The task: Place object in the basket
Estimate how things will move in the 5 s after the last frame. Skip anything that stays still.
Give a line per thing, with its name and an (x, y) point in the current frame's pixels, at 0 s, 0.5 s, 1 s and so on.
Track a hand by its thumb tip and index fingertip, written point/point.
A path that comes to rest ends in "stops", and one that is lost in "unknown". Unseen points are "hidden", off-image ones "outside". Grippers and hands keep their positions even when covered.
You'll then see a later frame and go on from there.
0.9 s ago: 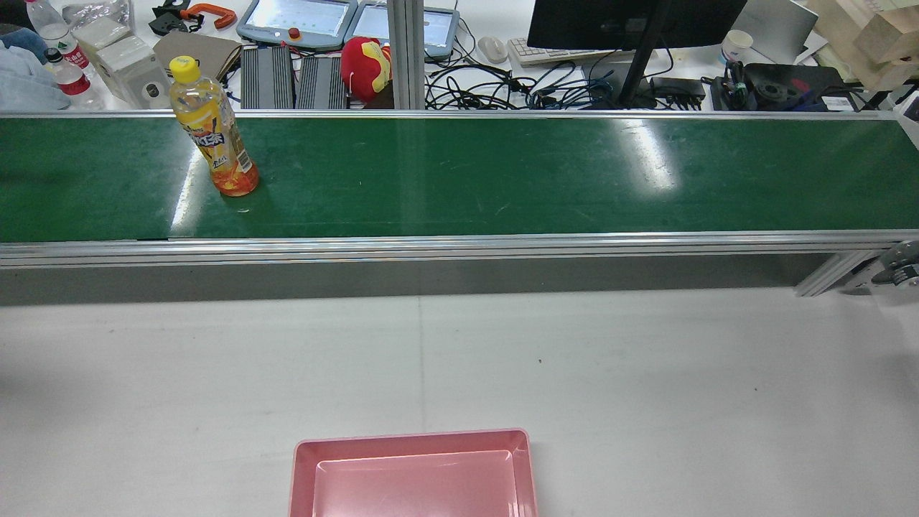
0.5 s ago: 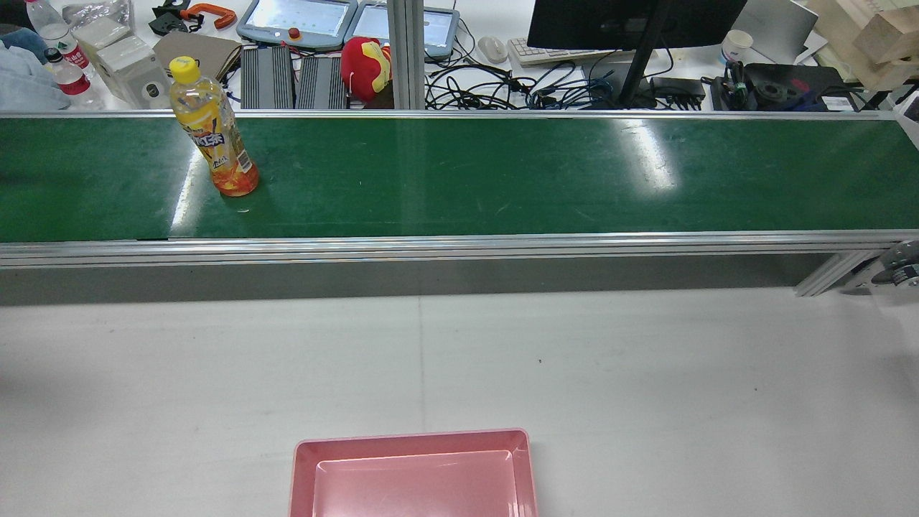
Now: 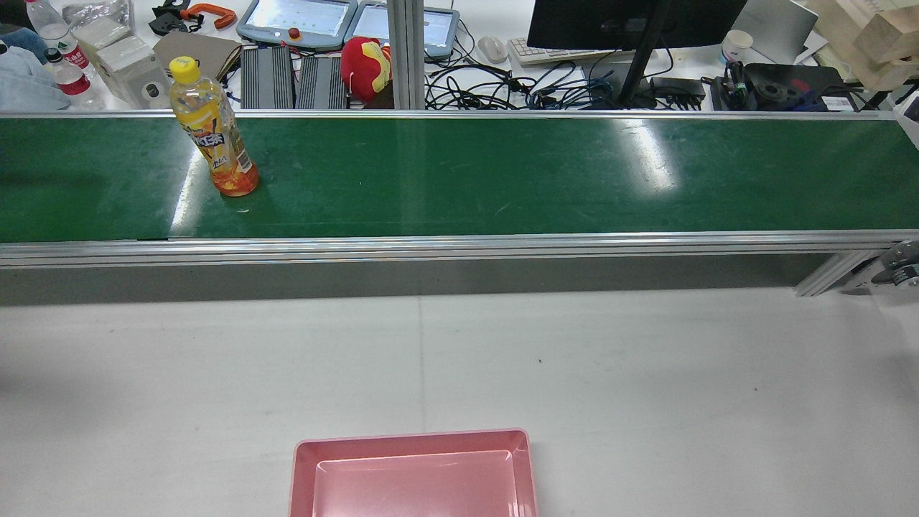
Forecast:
yellow-capped drink bottle: (214, 131) (214, 131) (214, 131) (214, 131) (214, 131) (214, 131) (215, 131) (211, 133) (207, 156) (269, 229) (330, 302)
five-fingered robot hand: outside (46, 119)/(59, 26) (86, 131)/(98, 37) (127, 143)/(138, 48) (167, 154)/(177, 57) (203, 150)/(214, 59) (226, 151)/(237, 67) (230, 144)/(241, 86) (231, 143)/(243, 115) (299, 218)/(314, 184) (368, 292)/(386, 254)

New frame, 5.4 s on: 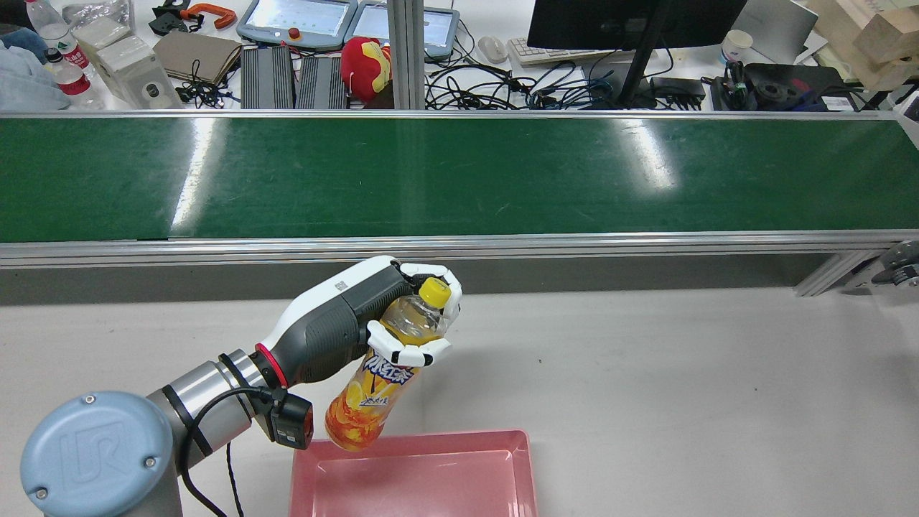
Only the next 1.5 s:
yellow-capped drink bottle: (385, 368) (389, 404) (394, 441) (399, 477)
five-fingered robot hand: (429, 359)/(449, 316) (426, 410)/(454, 351) (422, 461)/(458, 385) (418, 511)/(462, 420)

